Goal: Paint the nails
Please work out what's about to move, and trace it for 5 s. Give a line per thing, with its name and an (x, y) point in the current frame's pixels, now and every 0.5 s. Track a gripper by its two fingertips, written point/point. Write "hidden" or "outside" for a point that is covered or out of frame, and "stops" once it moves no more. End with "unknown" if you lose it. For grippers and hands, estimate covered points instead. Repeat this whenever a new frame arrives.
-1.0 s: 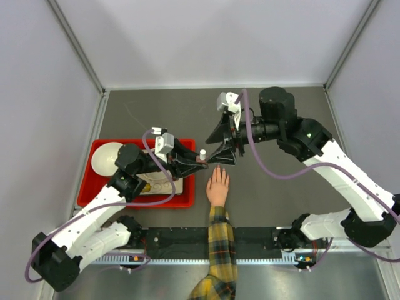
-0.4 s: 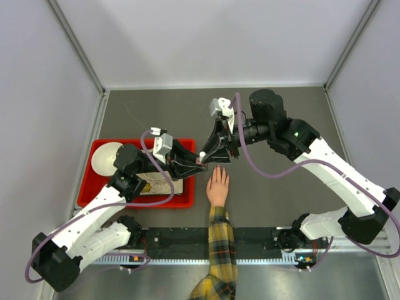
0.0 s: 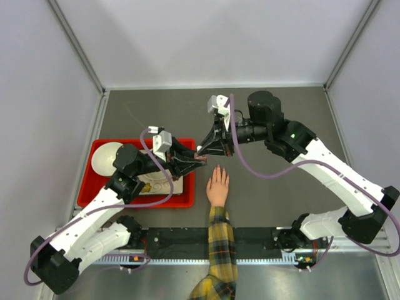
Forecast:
nail polish bottle with white cap: (199, 154) hidden (183, 137) (191, 150) (199, 163) (201, 165) (192, 144) hidden (190, 144) (202, 159) (203, 158)
robot's left gripper: (206, 156)/(207, 162) (188, 142)/(192, 146) (186, 138)/(190, 141) (208, 157)/(209, 162) (209, 168)/(208, 174) (210, 169)/(208, 175) (198, 145)/(201, 150) (187, 139)/(191, 143) (198, 145)/(200, 150) (209, 163)/(209, 168) (210, 162)/(210, 168)
robot's right gripper: (197, 151)/(197, 150) (186, 137)/(187, 137) (185, 145)/(205, 137) (207, 159)/(214, 145) (201, 170)/(202, 158) (200, 165)/(200, 162) (193, 143)/(194, 141) (182, 138)/(191, 134) (203, 145)/(217, 133) (202, 164)/(206, 151) (200, 161)/(202, 154)

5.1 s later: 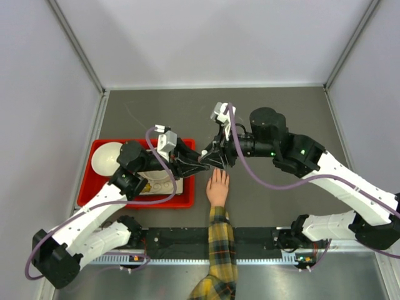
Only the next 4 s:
nail polish bottle with white cap: (203, 157) (205, 157) (205, 157) hidden hidden hidden (309, 133) stops
robot's left gripper: (210, 161)/(210, 166) (211, 161)/(211, 166) (205, 146)/(210, 161) (186, 128)/(202, 148) (184, 127)/(201, 145) (185, 127)/(201, 146) (185, 128)/(202, 146) (186, 128)/(202, 146) (181, 121)/(199, 137)
robot's right gripper: (200, 159)/(203, 152) (201, 156)/(203, 152) (210, 142)/(211, 141) (274, 115)/(276, 115) (311, 127)/(312, 128) (316, 127)/(317, 128) (312, 125)/(317, 128) (304, 113)/(322, 121) (303, 87)/(330, 95)

